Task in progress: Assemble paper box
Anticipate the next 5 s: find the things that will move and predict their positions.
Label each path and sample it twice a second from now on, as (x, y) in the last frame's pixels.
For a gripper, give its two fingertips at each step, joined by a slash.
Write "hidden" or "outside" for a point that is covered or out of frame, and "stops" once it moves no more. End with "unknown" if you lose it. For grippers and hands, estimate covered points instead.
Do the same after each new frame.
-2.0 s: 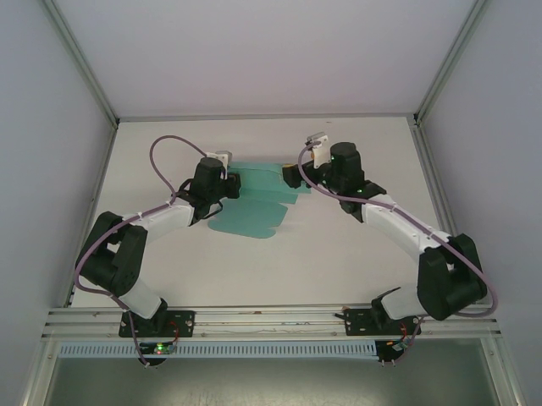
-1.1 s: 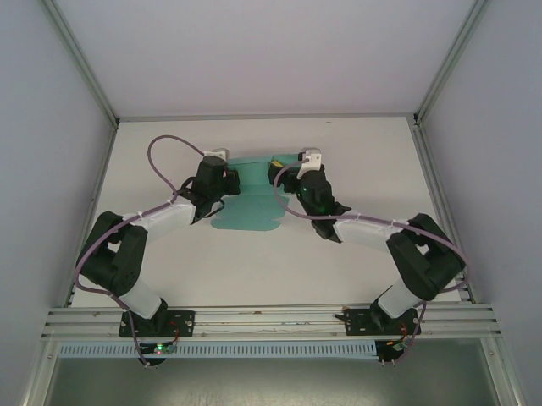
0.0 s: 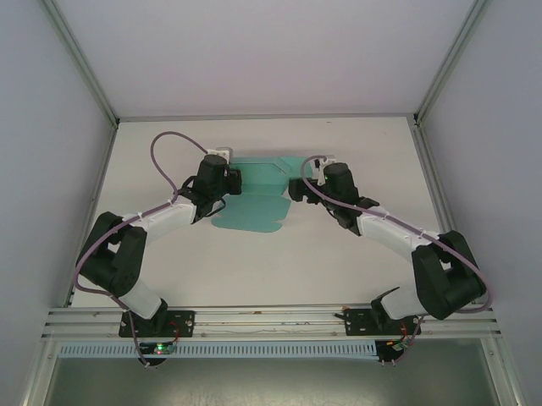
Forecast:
teal paper box: (256, 191) (253, 189) (253, 190) (254, 191) (254, 195) (246, 198) (247, 196) (249, 194) (252, 193) stops
robot's right gripper: (291, 182)/(318, 180) (275, 176)/(303, 175) (278, 177)/(309, 176) (314, 173)/(345, 170) (306, 166)/(329, 163) (277, 185)/(293, 175) (267, 193)/(280, 183) (264, 190)/(276, 181) (285, 182)/(296, 177) (296, 175)/(297, 175) (296, 176)/(307, 173)

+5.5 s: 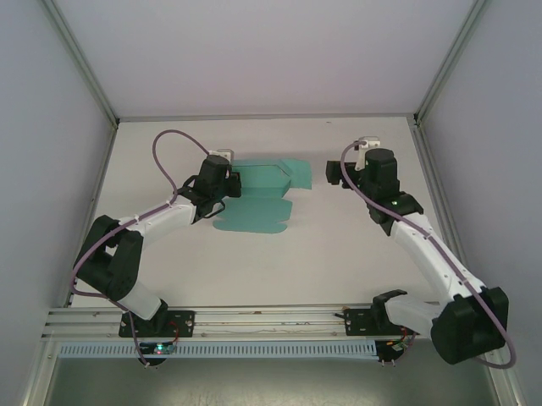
teal paper box: (257, 193) (253, 193) (250, 194) (256, 190) (262, 186) (267, 183) (270, 181) (269, 179) (265, 186) (257, 202) (263, 205)
robot's left gripper: (236, 175)/(237, 175) (235, 174)/(237, 174) (235, 174)/(237, 174) (234, 174)/(235, 174) (238, 171)/(239, 171) (240, 171)/(241, 171) (240, 168)/(241, 168) (241, 167)/(242, 166) (243, 171)/(245, 171) (254, 173)/(255, 174) (262, 198)/(262, 199)
robot's right gripper: (331, 161)/(360, 160) (292, 184)/(311, 177) (267, 184)/(280, 176) (274, 172)/(279, 170) (282, 161)/(285, 161) (283, 161)/(283, 161) (291, 160)/(292, 159) (287, 159)/(291, 158) (276, 156)/(302, 152) (310, 156)/(333, 153) (331, 180)/(358, 182)

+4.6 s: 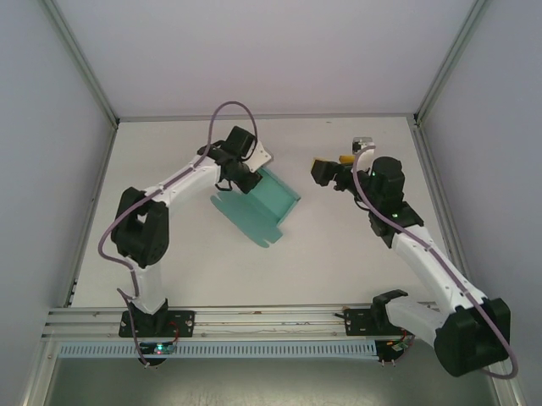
teal paper box: (256, 205) (264, 205) (271, 205) (272, 204) (273, 202) (277, 196) (276, 192) (274, 198) (276, 198) (273, 189) (268, 184)
robot's left gripper: (255, 179)/(256, 180) (263, 197)/(263, 199) (266, 185)/(269, 198) (269, 188)/(270, 193) (265, 188)/(266, 190) (256, 172)/(257, 172) (250, 171)/(253, 172) (233, 170)/(260, 182) (203, 169)/(234, 168) (200, 182)/(229, 178) (220, 170)/(235, 171)
robot's right gripper: (314, 159)/(338, 156) (331, 181)/(358, 184) (330, 185)/(357, 186) (329, 186)/(356, 188) (315, 196)/(340, 200) (299, 196)/(325, 204) (291, 193)/(301, 196) (294, 193)/(298, 194) (296, 198)/(297, 198) (301, 172)/(302, 172) (296, 153)/(296, 153)

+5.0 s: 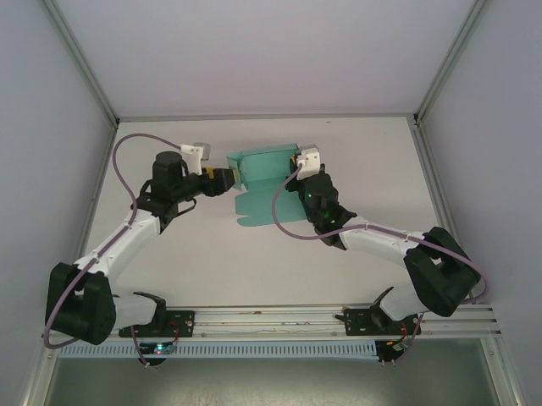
robot's left gripper: (221, 170)/(235, 171) (241, 168)/(252, 171) (250, 162)/(253, 163) (247, 160)/(251, 160) (237, 163)/(252, 165) (226, 165)/(256, 171) (217, 171)/(236, 172) (234, 172)/(245, 173) (243, 165)/(250, 166) (242, 158)/(243, 159) (237, 158)/(238, 158)

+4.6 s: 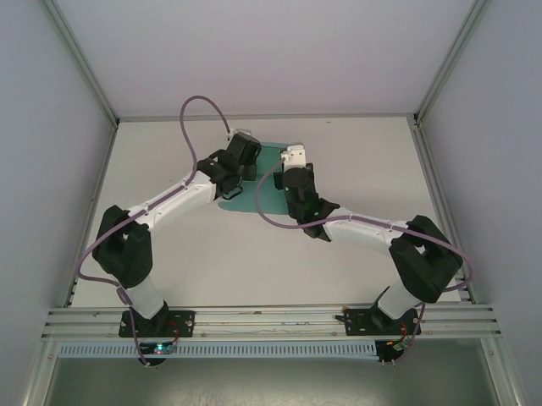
robot's left gripper: (241, 159)/(242, 159) (235, 159)/(236, 159) (225, 164)/(252, 166) (209, 167)/(241, 168) (212, 174)/(231, 172) (228, 166)/(239, 165) (238, 164)/(245, 165) (241, 160)/(242, 160) (241, 154)/(242, 154) (236, 169)/(258, 175) (225, 165)/(256, 171)

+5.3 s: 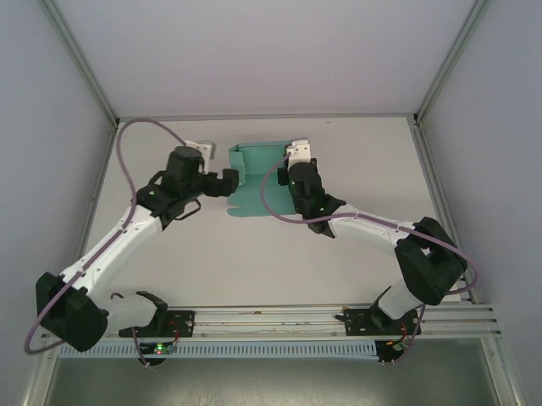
teal paper box: (266, 178) (265, 178) (263, 178) (256, 176) (251, 177) (254, 183) stops
robot's left gripper: (203, 170)/(233, 172) (222, 171)/(237, 172) (234, 163)/(246, 163) (239, 158)/(242, 158) (235, 152)/(236, 152) (237, 160)/(239, 160) stops
robot's right gripper: (290, 150)/(291, 150) (289, 150)/(289, 150) (288, 150)/(288, 150) (284, 150)/(285, 150) (280, 155)/(281, 155) (278, 154)/(289, 153) (271, 151)/(297, 143) (273, 162)/(289, 157) (270, 160)/(286, 156) (272, 169)/(289, 163) (275, 175)/(285, 172)

